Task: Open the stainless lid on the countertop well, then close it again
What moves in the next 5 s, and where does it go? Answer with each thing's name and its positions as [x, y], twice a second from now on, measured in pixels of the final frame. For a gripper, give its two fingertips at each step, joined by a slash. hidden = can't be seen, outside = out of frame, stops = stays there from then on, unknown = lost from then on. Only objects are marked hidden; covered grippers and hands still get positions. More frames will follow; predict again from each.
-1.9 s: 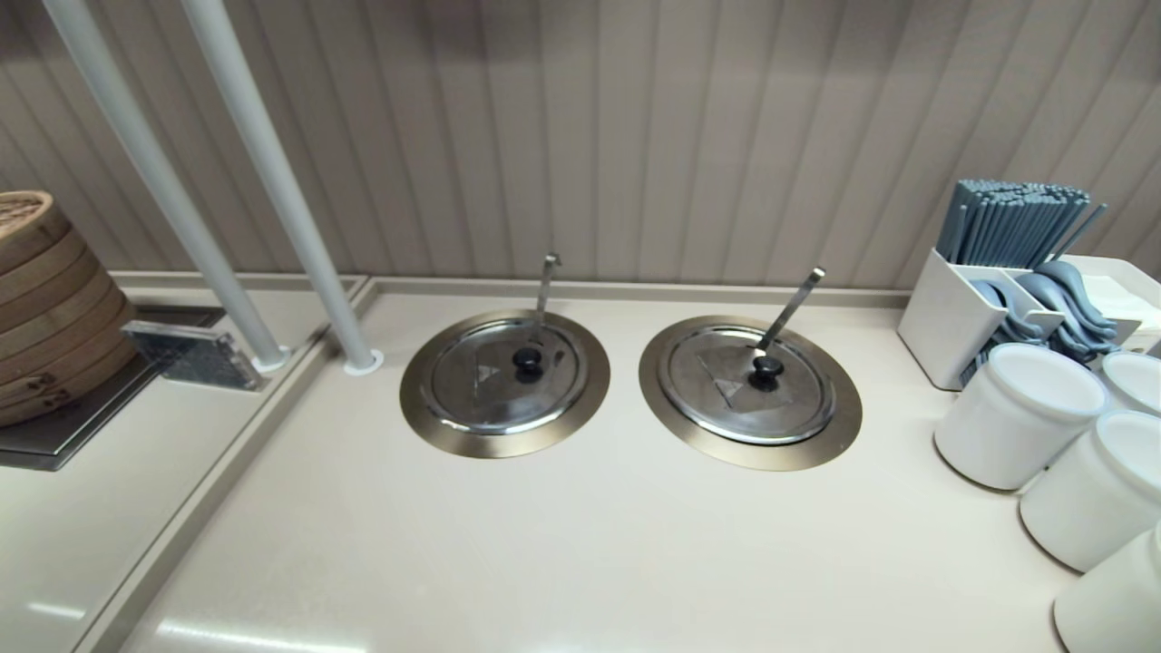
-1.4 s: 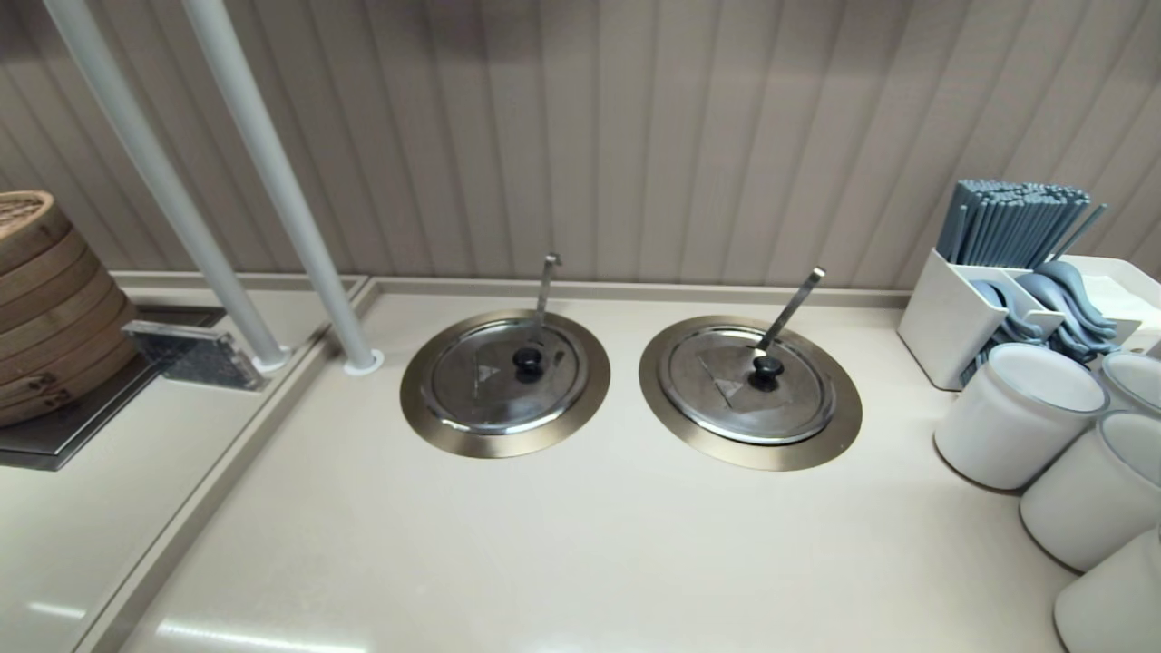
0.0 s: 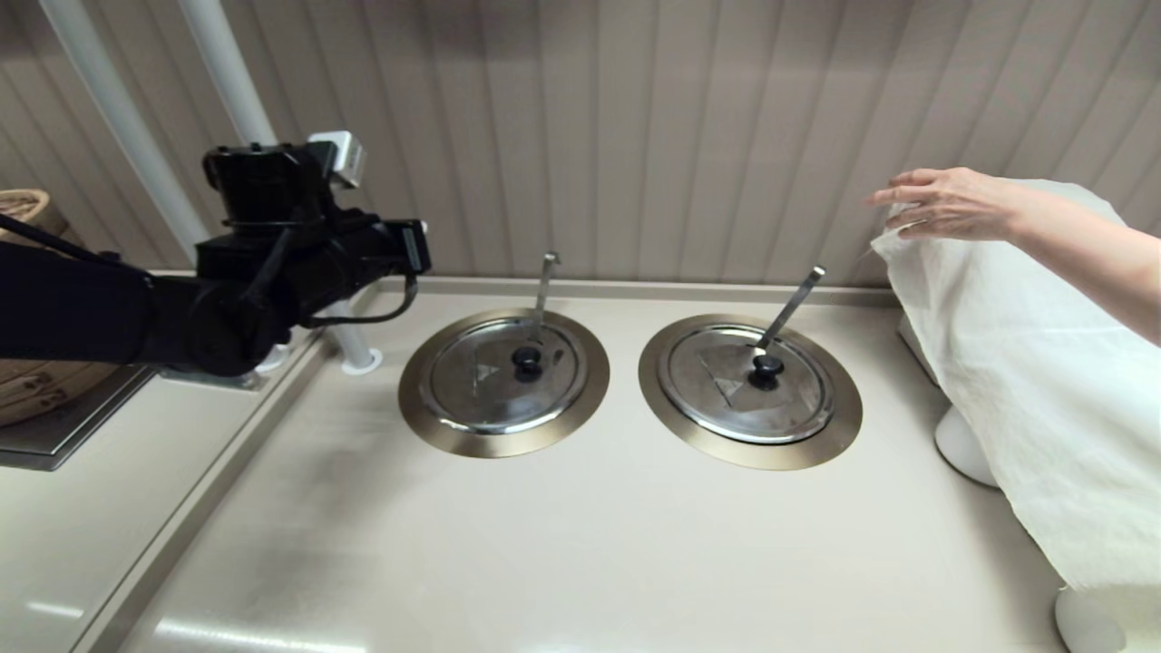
robot's left gripper: [437, 231]/[439, 231] [495, 289]/[497, 289] [511, 319]/[513, 319] [499, 325]/[526, 327] [495, 320]/[547, 321] [505, 340]/[567, 340] [513, 356]/[578, 359] [509, 365]/[574, 366] [499, 366]/[563, 367] stops

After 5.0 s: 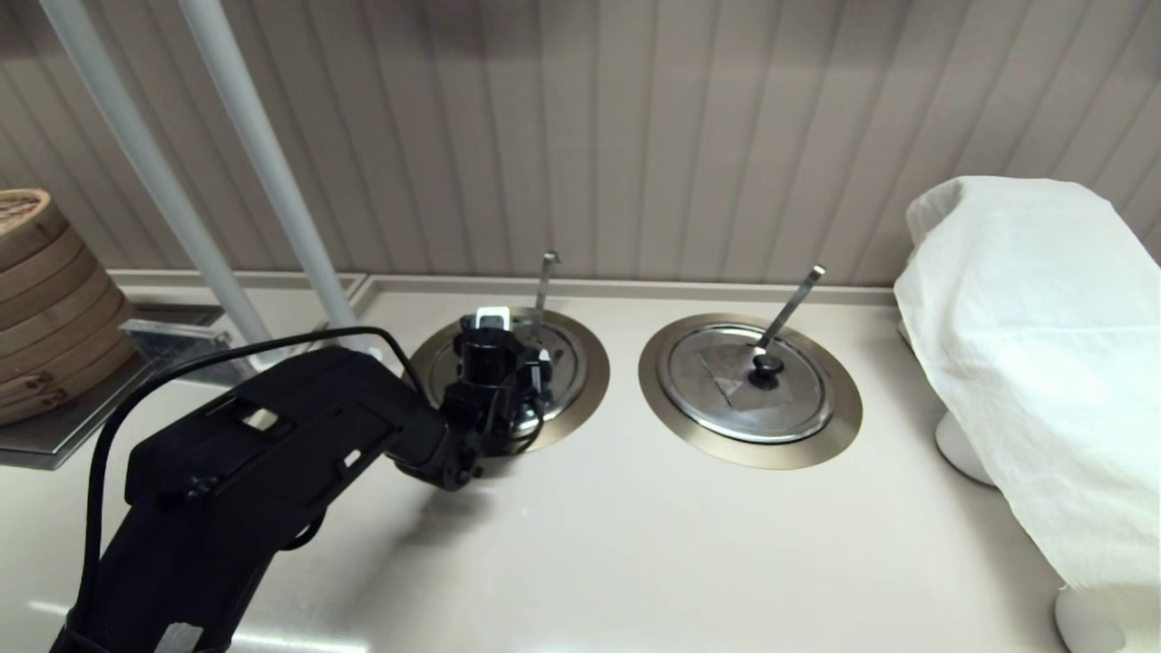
hinged stainless lid with black knob: [519, 370] [519, 370] [519, 370] [519, 369] [519, 368] [517, 364] [513, 359] [510, 353] [505, 348] [495, 345] [477, 343]
robot's left gripper: [494, 359]/[559, 359] [493, 361]/[558, 361] [494, 366]/[559, 367] [490, 370]/[555, 371] [486, 365]/[551, 366] [484, 357]/[550, 357] [478, 347]/[545, 346] [471, 341]/[539, 340] [459, 342]/[528, 340] [447, 347]/[518, 346] [420, 345]/[495, 343]

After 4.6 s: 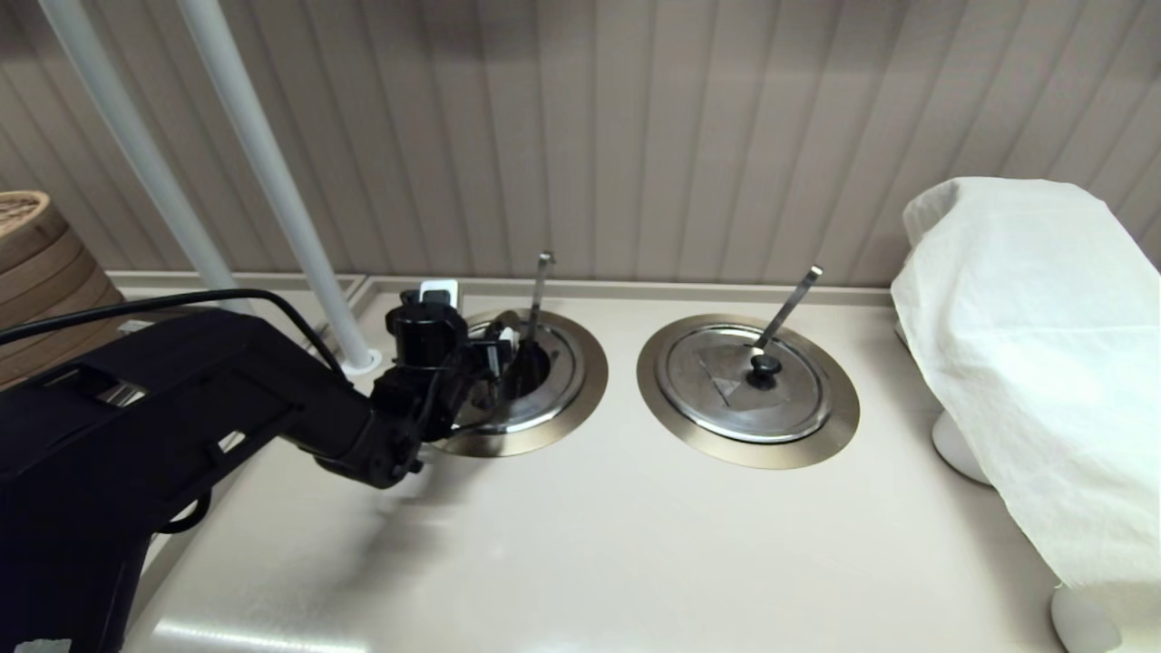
hinged stainless lid with black knob: [493, 345] [473, 343] [437, 368] stops
robot's left gripper: [441, 348]/[513, 346] [413, 344]/[489, 341] [332, 331]/[417, 321] [368, 295]/[452, 291] [468, 305]/[536, 310] [505, 317]/[565, 323] [516, 320]/[573, 327] [523, 319]/[579, 326] [524, 312]/[581, 319] [532, 320]/[588, 328] [533, 327]/[589, 336]

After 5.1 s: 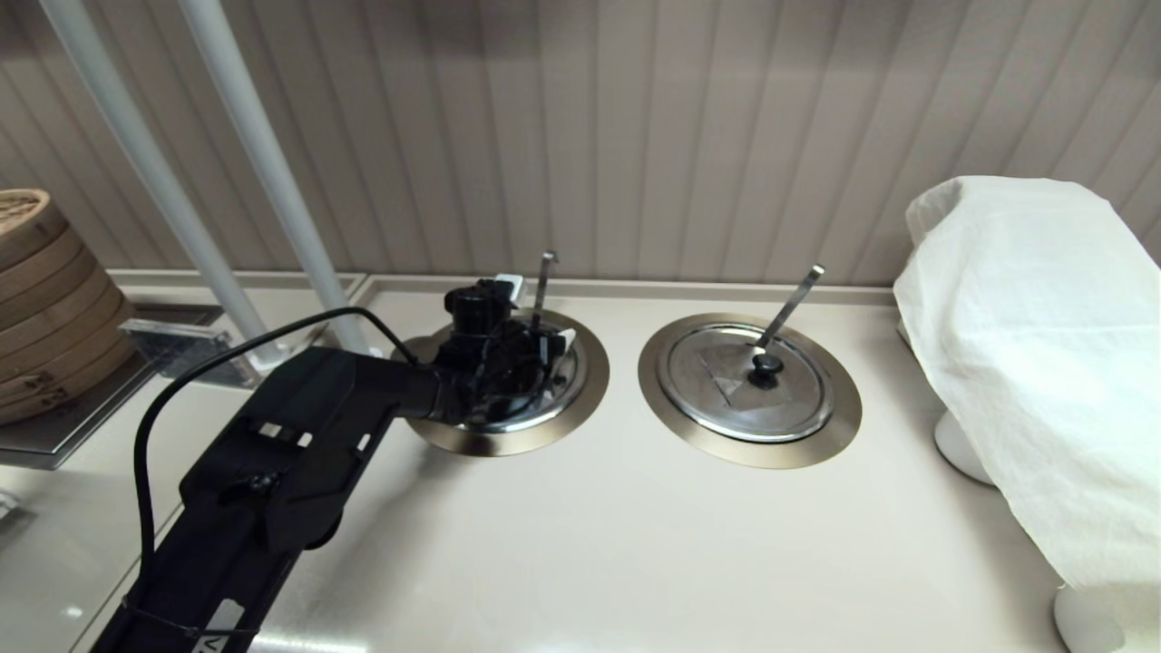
steel ladle with hooked handle: [539, 314] [541, 315] [540, 313] [535, 310] [514, 303] [498, 304] [486, 303] [477, 306] [481, 316] [506, 317] [508, 317]
robot's left gripper: [534, 328]/[589, 337] [547, 329]/[577, 334] [559, 332]/[565, 333] [548, 323]/[555, 324] [535, 306]/[542, 307] [514, 297]/[522, 297] [501, 290]/[509, 290] [493, 297]/[501, 297] [502, 313]/[504, 314] [531, 313]/[533, 313] [516, 294]/[518, 294]

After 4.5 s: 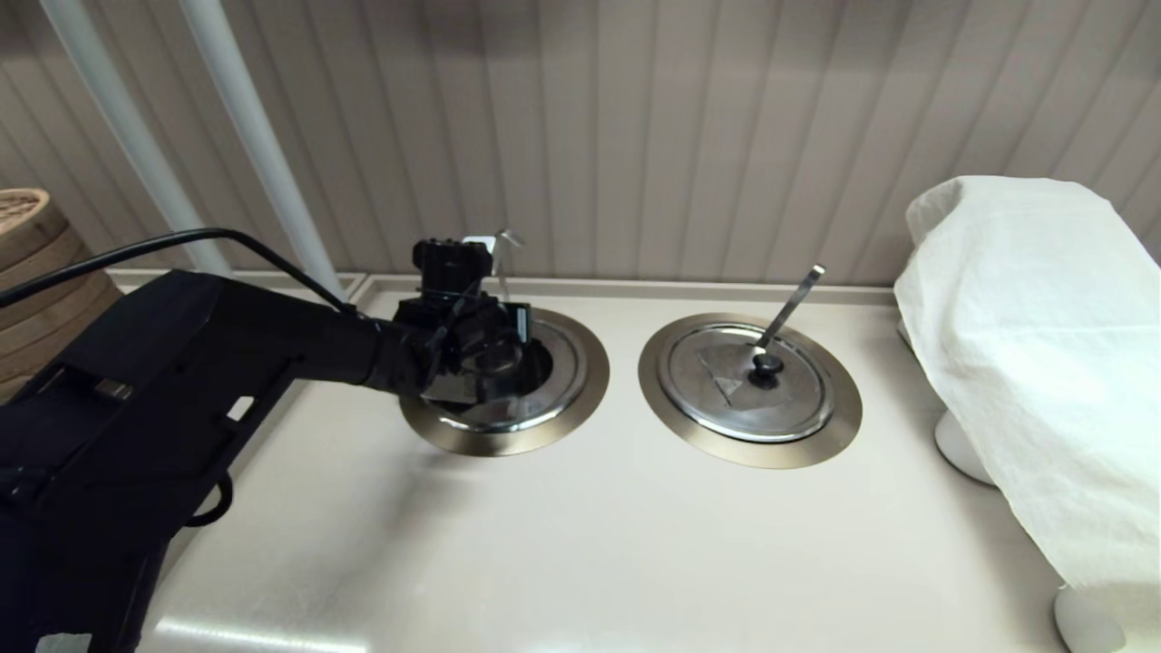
robot's left gripper: [531, 314]/[533, 314] [519, 294]/[521, 294] [493, 309]/[495, 310] [540, 317]/[543, 318] [531, 309]/[533, 310] [514, 329]/[516, 329] [544, 323]/[546, 323] [524, 315]/[526, 315] [491, 327]/[493, 327] [529, 333]/[531, 333] [541, 322]/[543, 322]

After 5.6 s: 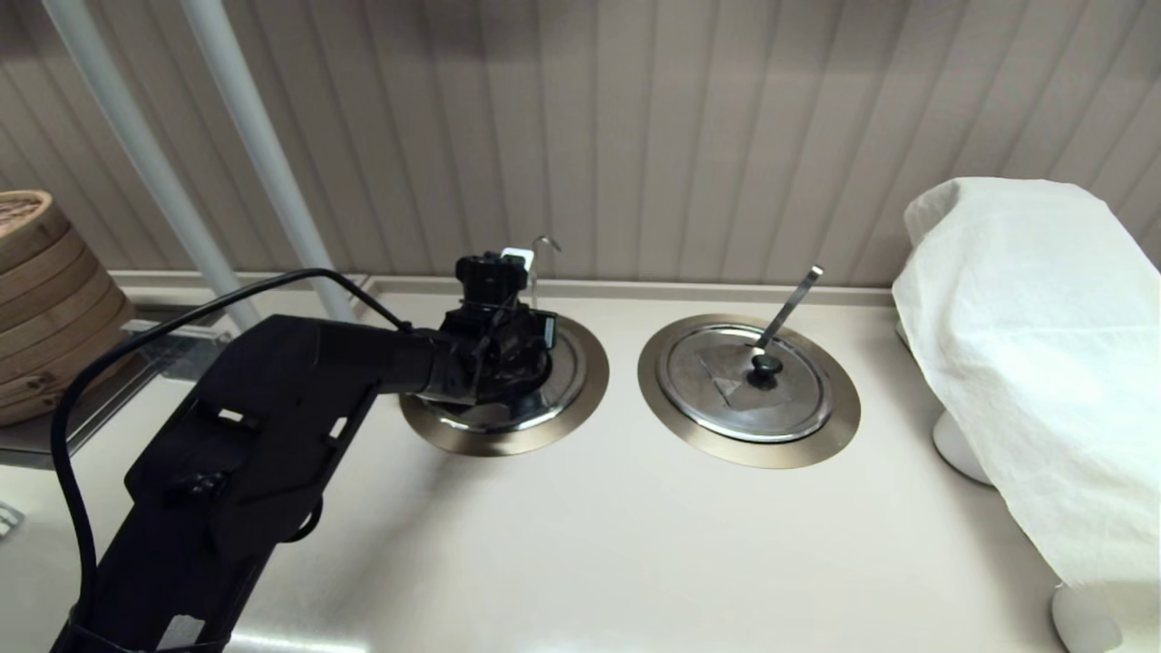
robot's left gripper: [548, 325]/[551, 325] [525, 326]/[562, 332] [497, 315]/[550, 323] [484, 327]/[543, 338] [453, 325]/[519, 335] [373, 298]/[454, 282] [375, 362]/[446, 318] [399, 386]/[464, 344] [382, 384]/[446, 339] [391, 384]/[452, 340] [403, 369]/[461, 326]

